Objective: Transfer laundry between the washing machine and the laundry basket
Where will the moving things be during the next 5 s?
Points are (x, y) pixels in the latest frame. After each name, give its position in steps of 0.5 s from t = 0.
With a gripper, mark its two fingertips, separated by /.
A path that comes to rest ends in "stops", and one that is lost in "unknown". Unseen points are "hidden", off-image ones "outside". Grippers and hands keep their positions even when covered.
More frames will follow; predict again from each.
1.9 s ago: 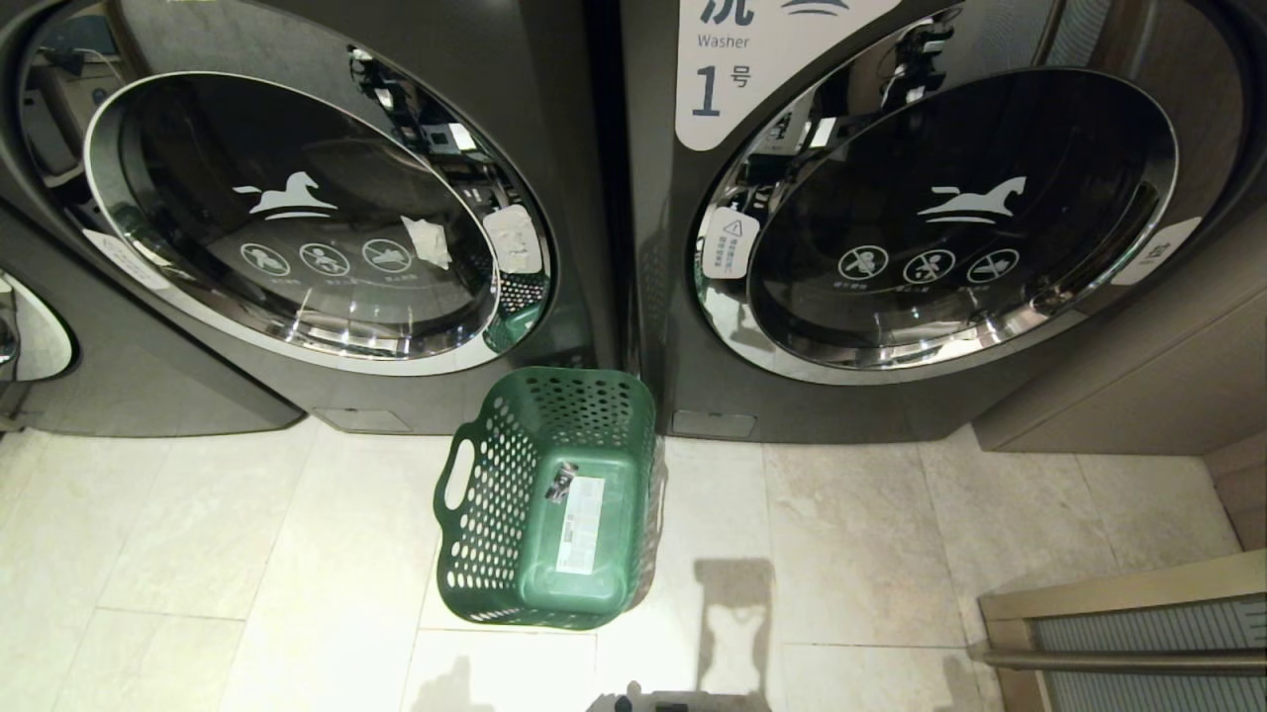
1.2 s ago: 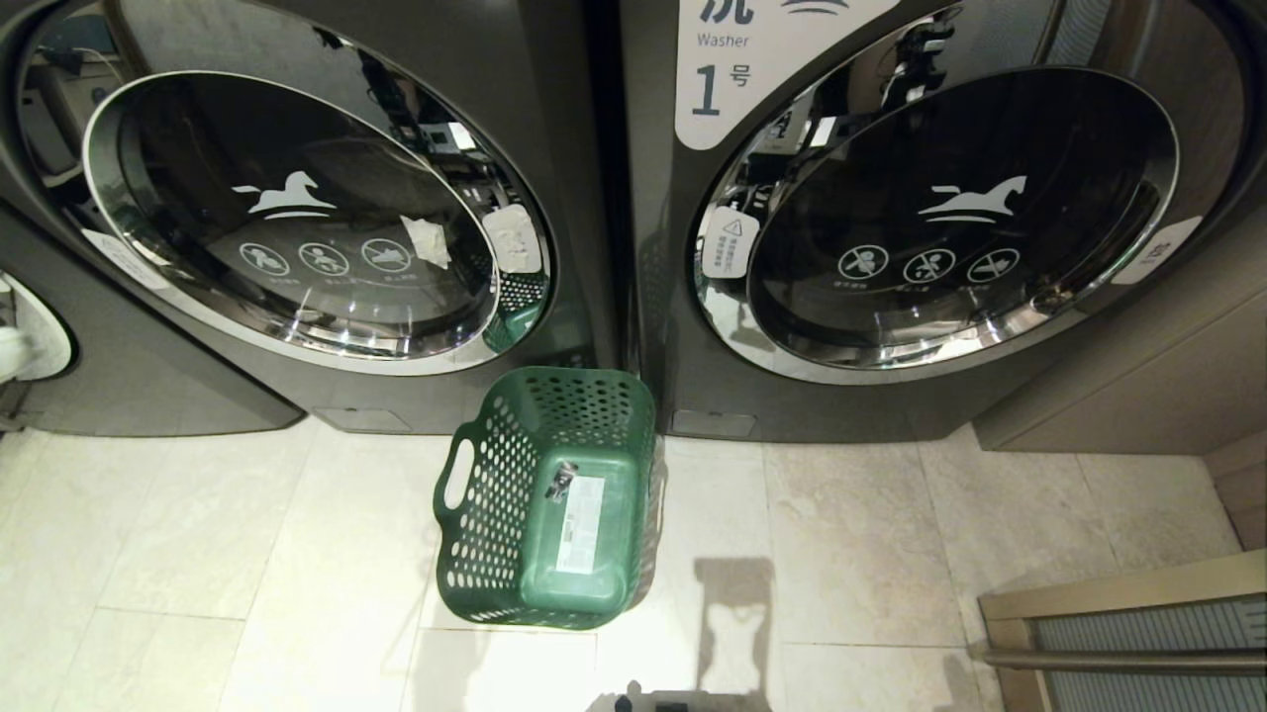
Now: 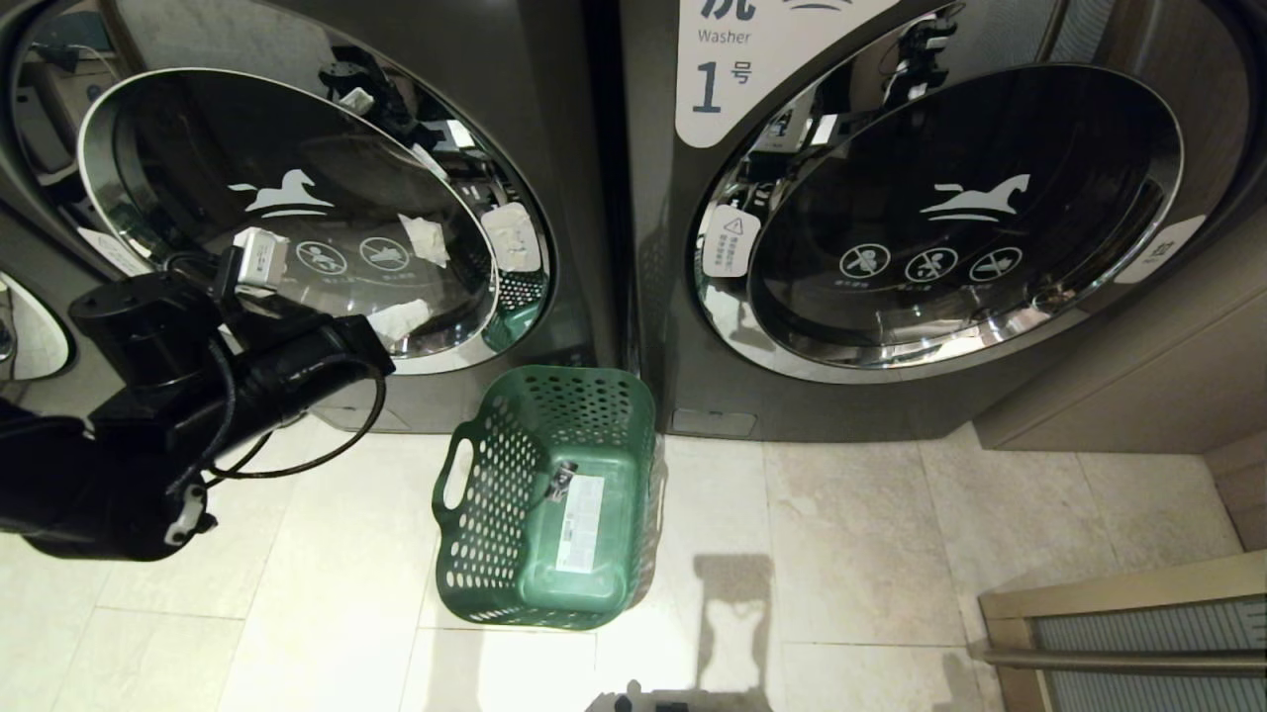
left gripper: (364, 309)/(426, 309) (379, 286)/(442, 286) (393, 276)/(455, 279) (431, 275)/(479, 288) (461, 262)/(507, 284) (473, 247)/(527, 271) (484, 246)/(537, 270) (488, 245)/(542, 268) (491, 246)/(547, 265) (493, 251)/(548, 270) (492, 253)/(542, 280)

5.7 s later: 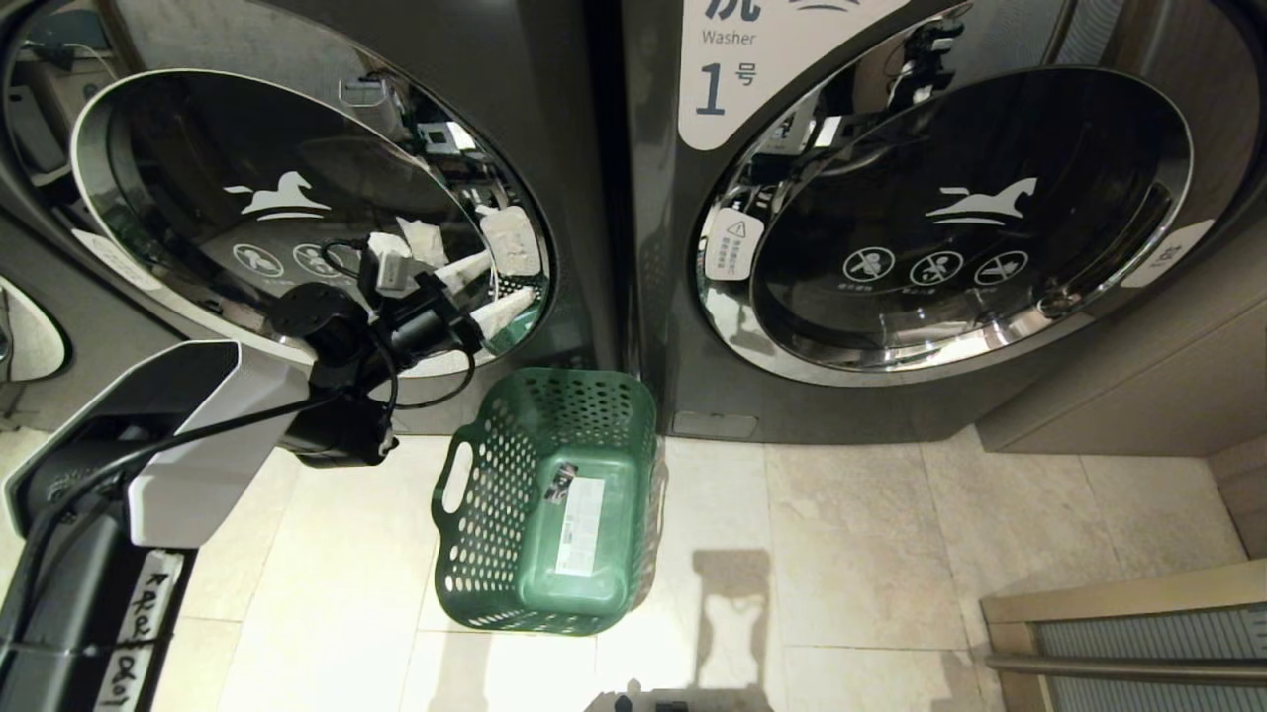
round glass washing machine door: (279, 196) (275, 202) (266, 208) (254, 214) (244, 221) (231, 242) (211, 291) (179, 363) (148, 429) (128, 471) (123, 477)
left gripper: (491, 257)/(535, 293) (488, 275)/(530, 316) (482, 294)/(525, 334) (450, 290)/(486, 330) (382, 251)/(425, 293) (285, 186)/(337, 233) outside outside outside (105, 592)/(216, 654) (83, 659)/(182, 710)

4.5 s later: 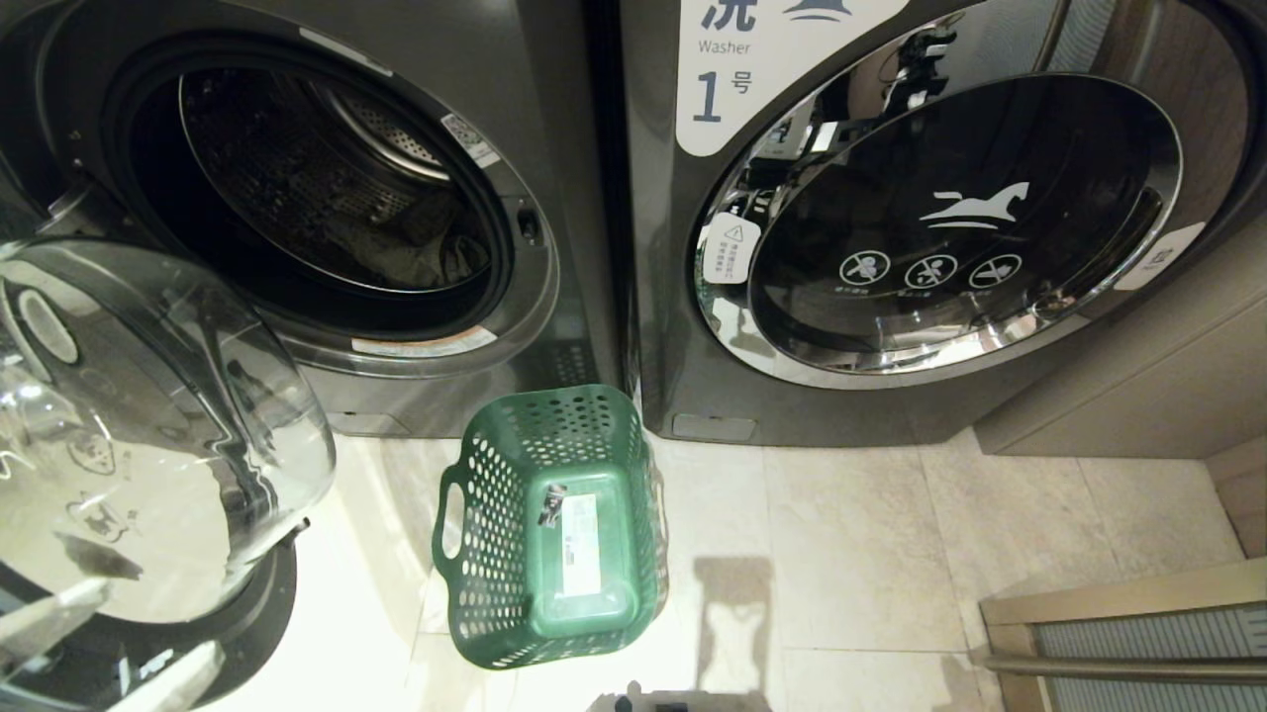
round glass washing machine door: (129, 471) (123, 476) (128, 471) (129, 471) (125, 473) (110, 481) (102, 484) (104, 484) (89, 489) (77, 491) (65, 492)
left gripper: (107, 587)/(218, 651) (85, 654)/(184, 708) (61, 524)/(184, 560) (81, 425)/(156, 442) (24, 374)/(103, 382) outside outside outside outside outside outside

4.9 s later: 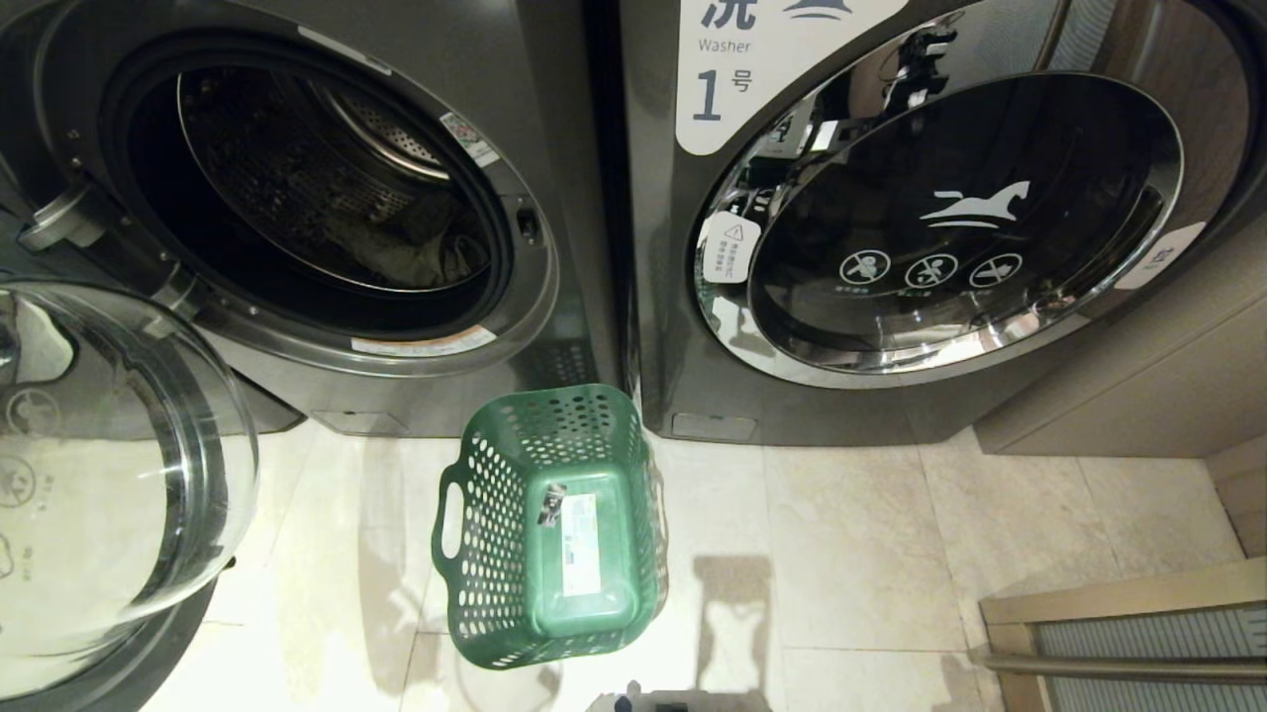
round glass washing machine door: (69, 492) (54, 491) (43, 489) (38, 487) (38, 487) (38, 487) (38, 487) (38, 487) (38, 487) (48, 483) (73, 477)
green plastic laundry basket: (552, 524) (552, 524) (552, 524) (552, 524) (552, 524) (552, 524) (552, 524) (552, 524) (552, 524) (572, 526) (621, 528)

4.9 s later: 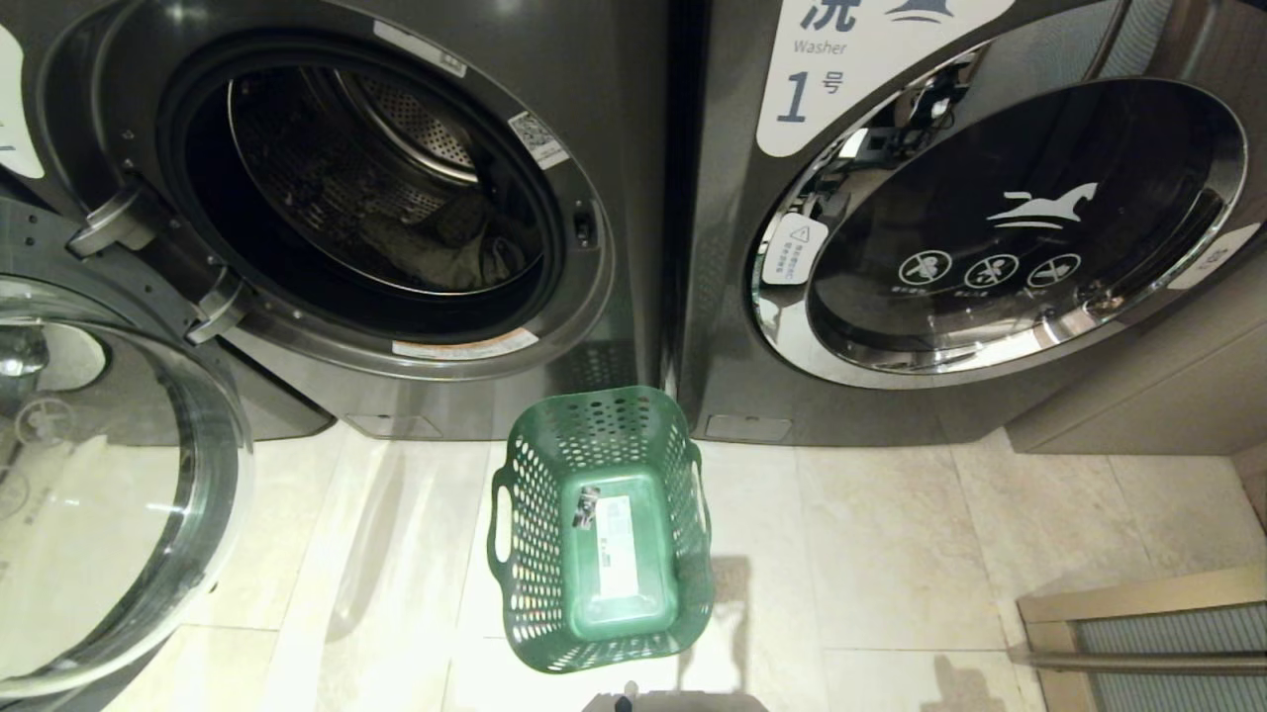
round glass washing machine door: (63, 479) (101, 473) (139, 467) (146, 469) (144, 469) (186, 447) (329, 388) (487, 358) (645, 328) stops
green plastic laundry basket: (602, 528) (674, 529) (746, 530) (752, 530) (752, 531) (791, 544) (898, 583) (964, 624) (1029, 665) stops

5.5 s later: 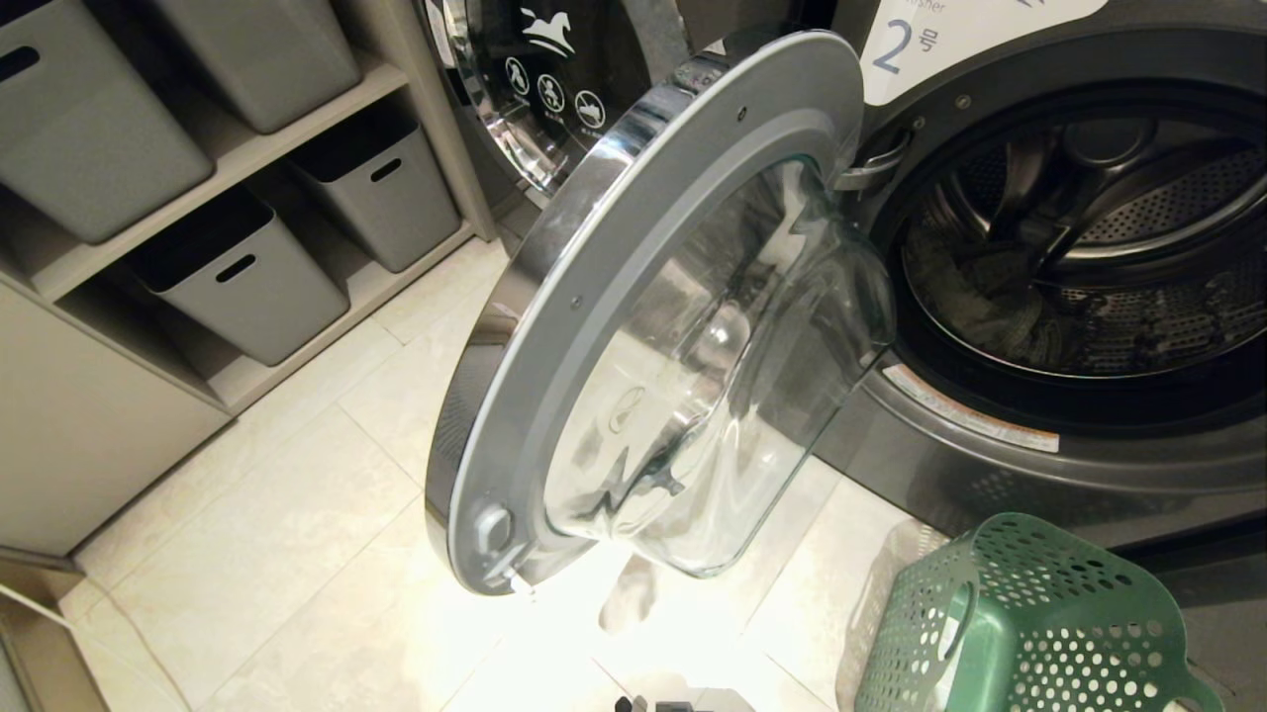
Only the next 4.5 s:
round glass washing machine door: (645, 328) (645, 328) (645, 328) (646, 323) (644, 308) (626, 291) (611, 288) stops
green plastic laundry basket: (1029, 665) (1029, 665) (1029, 665) (1030, 663) (1036, 654) (1049, 643) (1058, 640) stops
right gripper: outside outside outside outside outside outside outside outside (1148, 496)/(1162, 485) (1094, 458)/(1109, 446)

